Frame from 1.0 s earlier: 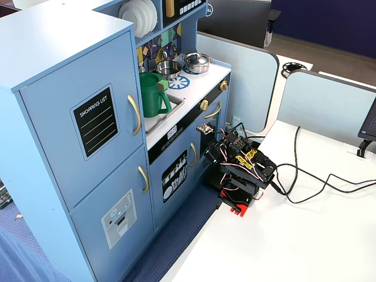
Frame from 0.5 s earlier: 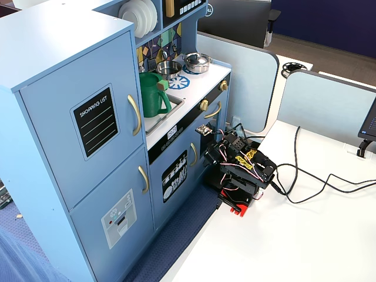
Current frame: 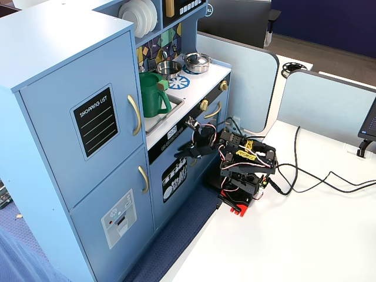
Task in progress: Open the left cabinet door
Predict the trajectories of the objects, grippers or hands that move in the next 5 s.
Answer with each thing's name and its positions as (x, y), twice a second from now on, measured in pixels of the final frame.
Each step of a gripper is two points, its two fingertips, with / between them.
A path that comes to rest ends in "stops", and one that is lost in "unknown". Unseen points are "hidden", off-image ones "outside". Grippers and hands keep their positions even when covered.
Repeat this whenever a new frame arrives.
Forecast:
blue cabinet door with shopping list: (89, 118) (89, 118) (89, 118) (92, 119) (98, 122) (98, 122) (103, 126) (111, 135) (114, 141) stops
black robot gripper: (177, 150)/(174, 156) (155, 128)/(153, 140) (142, 115)/(141, 131) (135, 123)/(137, 142) (152, 121)/(155, 141) (157, 108)/(157, 123) (156, 112)/(157, 128) (163, 126)/(165, 141) (176, 131)/(176, 140) (196, 161)/(197, 164) (201, 167)/(202, 169)

